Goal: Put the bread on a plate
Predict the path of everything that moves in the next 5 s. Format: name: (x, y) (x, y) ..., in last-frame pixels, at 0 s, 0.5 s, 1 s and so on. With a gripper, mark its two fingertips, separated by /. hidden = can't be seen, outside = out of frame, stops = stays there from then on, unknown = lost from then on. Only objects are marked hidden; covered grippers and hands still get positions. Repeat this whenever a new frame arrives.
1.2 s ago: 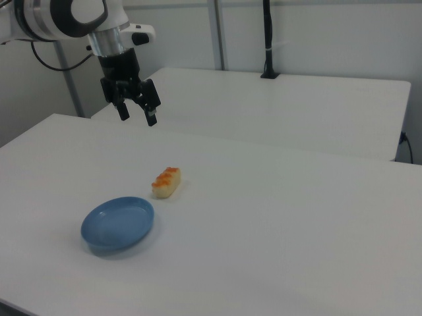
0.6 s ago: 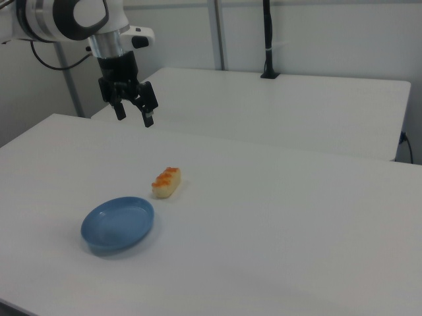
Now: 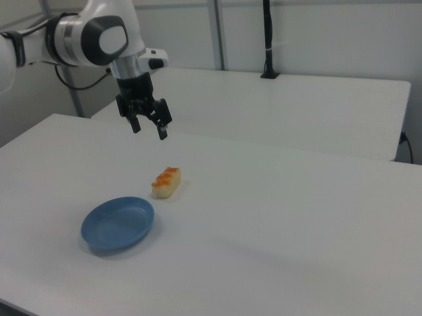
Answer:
bread loaf: (166, 182) (166, 182) (166, 182) (166, 182) (163, 177) (152, 176) (125, 204) (121, 214) (119, 220) stops
gripper: (164, 138)/(140, 132) (177, 147)/(154, 142) (182, 164)/(159, 158) (183, 179)/(161, 174) (177, 184)/(165, 181) (165, 171)/(156, 168) (136, 203)/(127, 199) (129, 216)/(119, 213) (135, 217)/(114, 210) (135, 177)/(112, 171) (136, 130)/(111, 126)

